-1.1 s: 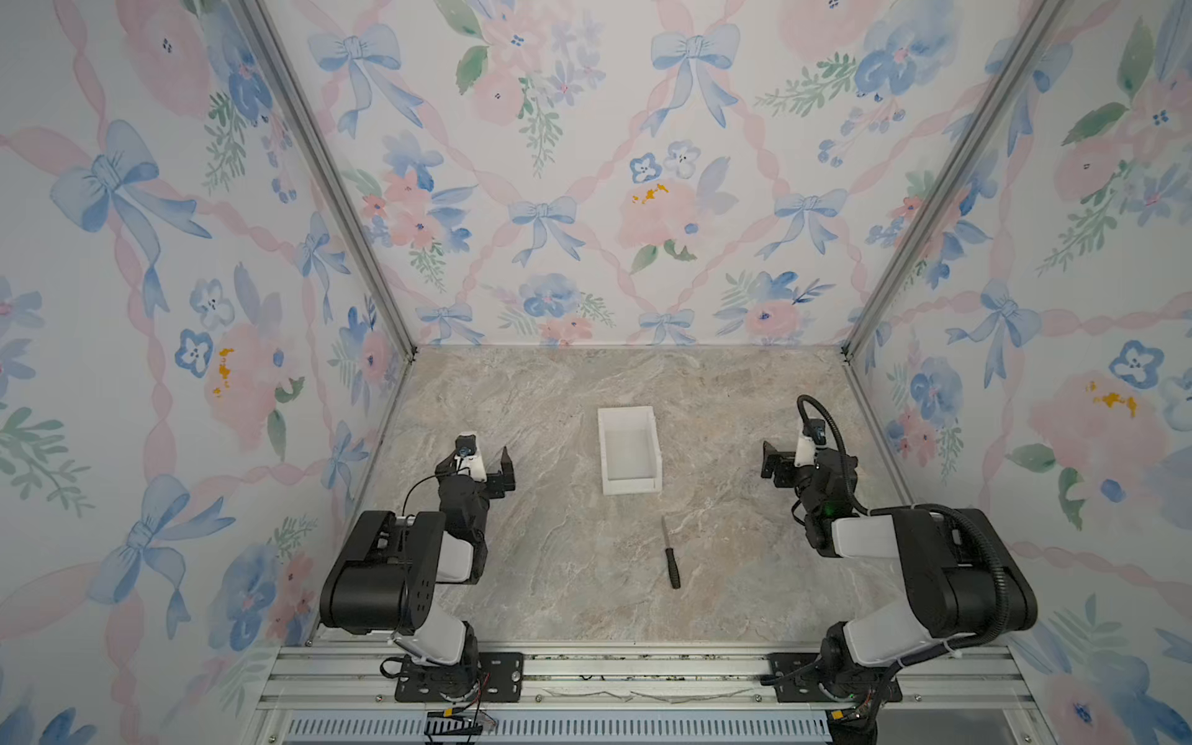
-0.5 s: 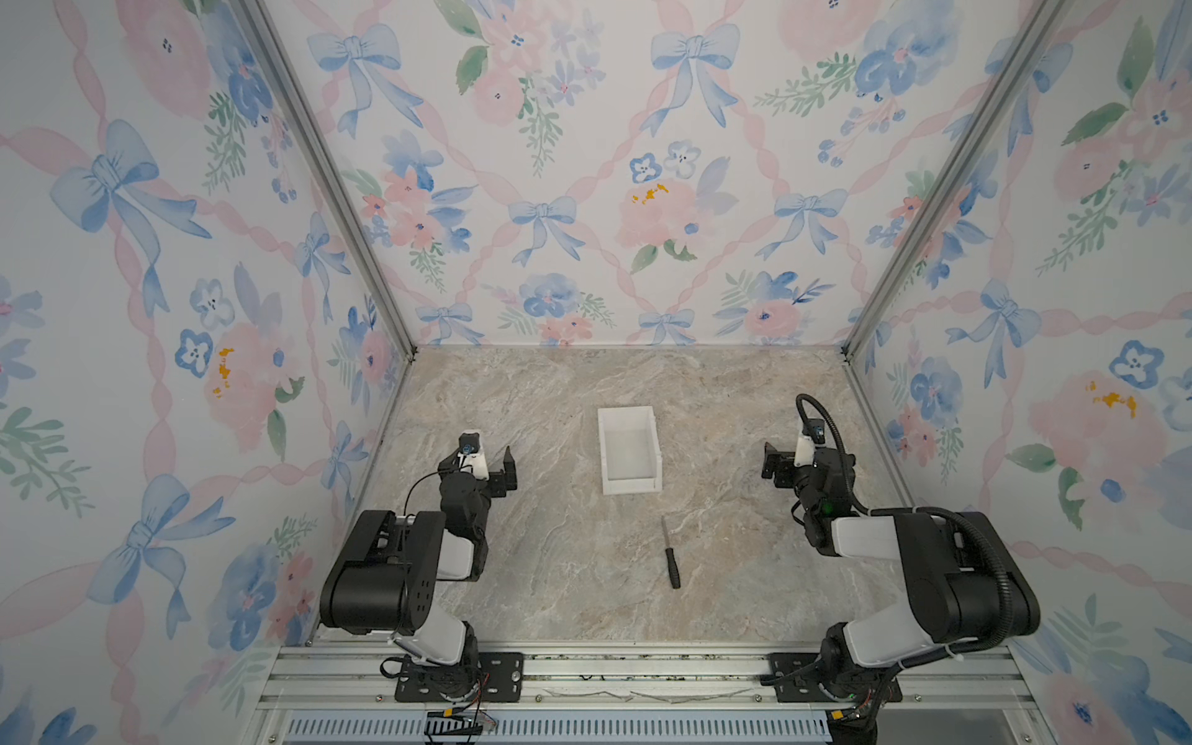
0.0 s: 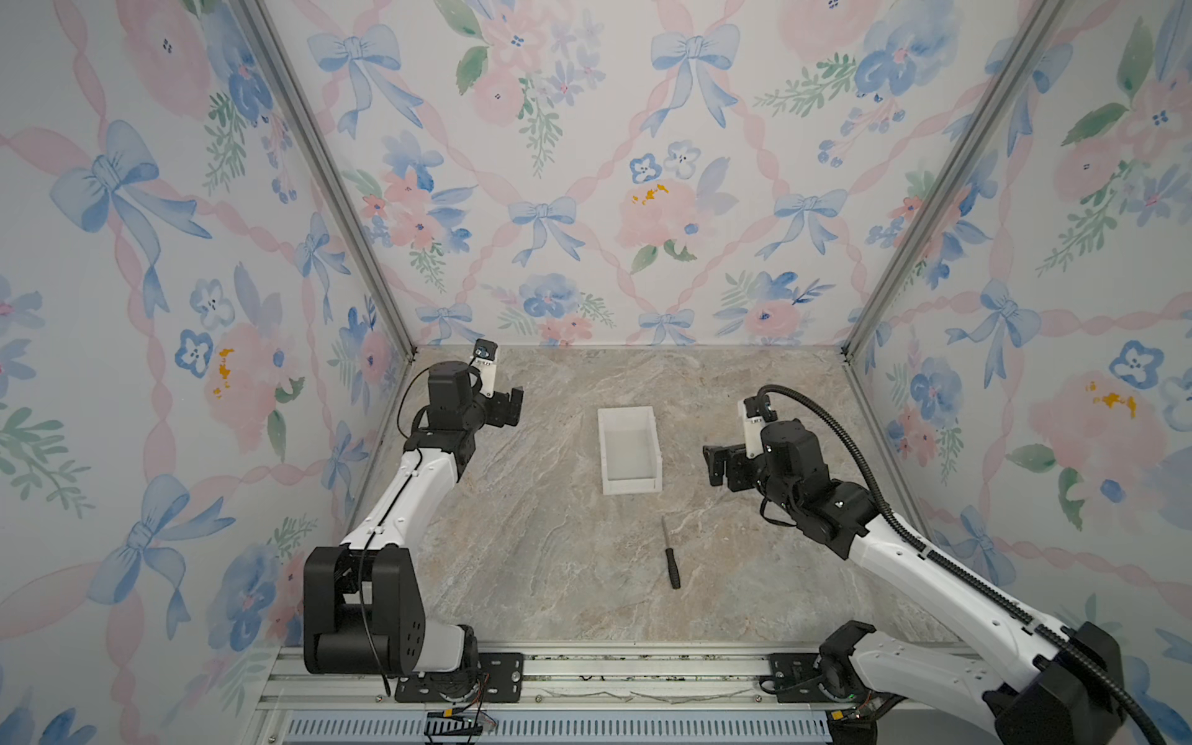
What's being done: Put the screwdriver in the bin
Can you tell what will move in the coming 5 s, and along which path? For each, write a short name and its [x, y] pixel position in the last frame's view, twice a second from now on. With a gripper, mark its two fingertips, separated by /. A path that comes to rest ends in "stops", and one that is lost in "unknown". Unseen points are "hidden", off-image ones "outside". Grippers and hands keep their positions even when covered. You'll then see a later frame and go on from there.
black-handled screwdriver: [670, 557] [670, 557] [670, 557] hidden hidden hidden hidden [648, 467] [631, 458] [624, 453] [617, 454]
left gripper: [480, 391]/[518, 387] [497, 415]/[531, 418] [513, 439]/[545, 448] stops
right gripper: [704, 449]/[743, 447] [684, 506]/[719, 504] [663, 564]/[694, 560] [663, 579]/[684, 577] [670, 575]/[687, 573] [677, 557]/[692, 555] [673, 510]/[687, 508] [644, 482]/[657, 481] [628, 472]/[641, 470] [620, 466]/[633, 464] [615, 466]/[632, 464]

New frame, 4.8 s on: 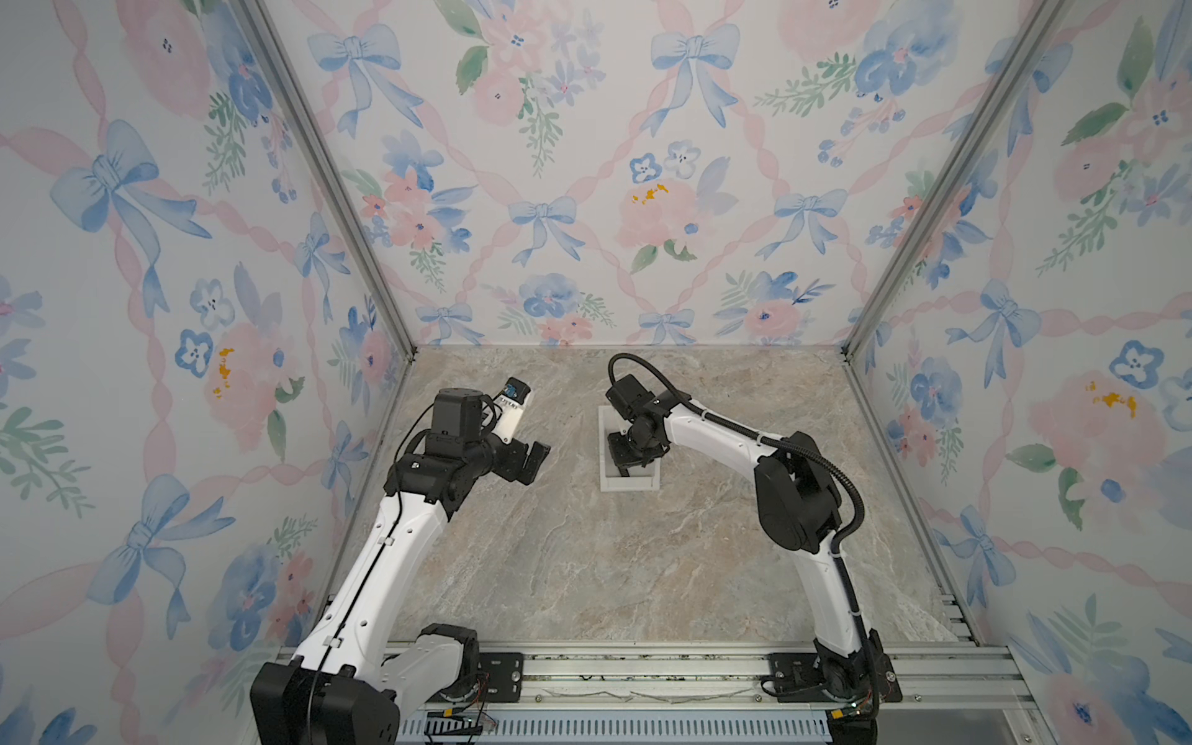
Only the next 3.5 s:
left gripper: [518, 440]/[549, 449] [517, 439]/[548, 448] [506, 435]/[538, 440] [477, 433]/[514, 430] [459, 445]/[502, 441] [447, 451]/[495, 445] [451, 450]/[501, 444] [460, 451]/[509, 449]
right gripper: [617, 466]/[629, 464] [617, 457]/[640, 454] [650, 422]/[676, 419] [725, 429]/[760, 428] [766, 440]/[804, 446] [785, 447]/[828, 455] [776, 446]/[820, 451] [771, 445]/[816, 449]

